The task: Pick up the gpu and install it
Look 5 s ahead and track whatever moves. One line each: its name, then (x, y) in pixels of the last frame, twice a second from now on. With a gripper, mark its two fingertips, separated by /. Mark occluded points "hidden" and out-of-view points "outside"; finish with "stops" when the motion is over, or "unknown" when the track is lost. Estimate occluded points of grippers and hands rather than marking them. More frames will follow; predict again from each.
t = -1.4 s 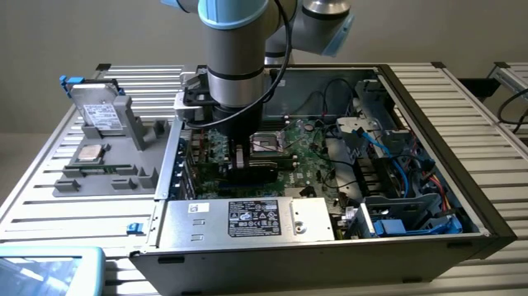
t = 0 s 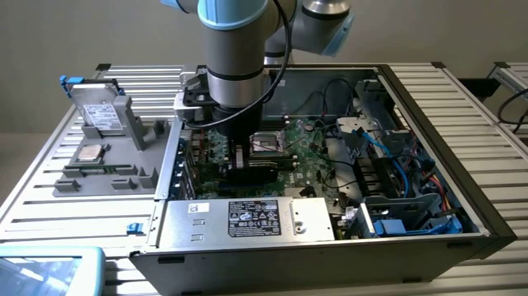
gripper: (240, 172)/(241, 180) (240, 173)/(241, 180) (240, 173)/(241, 180) (240, 173)/(241, 180) (240, 170)/(241, 182) (240, 165)/(240, 179) (239, 158)/(240, 171) (238, 150)/(239, 164) stops

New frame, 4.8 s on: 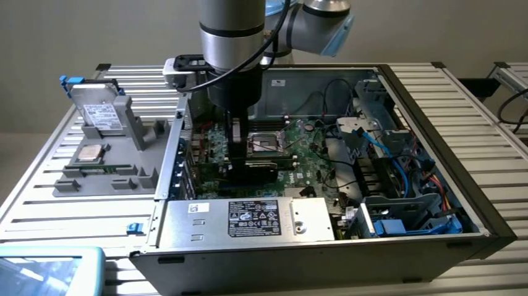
gripper: (238, 150)/(238, 163) (238, 152)/(238, 161) (238, 156)/(238, 157) (234, 158)/(234, 158) (233, 158)/(233, 159) (232, 159)/(232, 160) (231, 160)/(231, 161) (231, 161)/(231, 162) (230, 163)/(230, 164) (229, 160)/(229, 161) (236, 156)/(236, 157)

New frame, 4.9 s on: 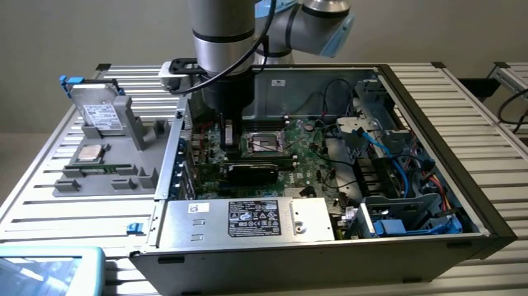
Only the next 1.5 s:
gripper: (234, 156)/(234, 157) (242, 157)/(242, 158) (243, 160)/(243, 161) (244, 162)/(244, 163)

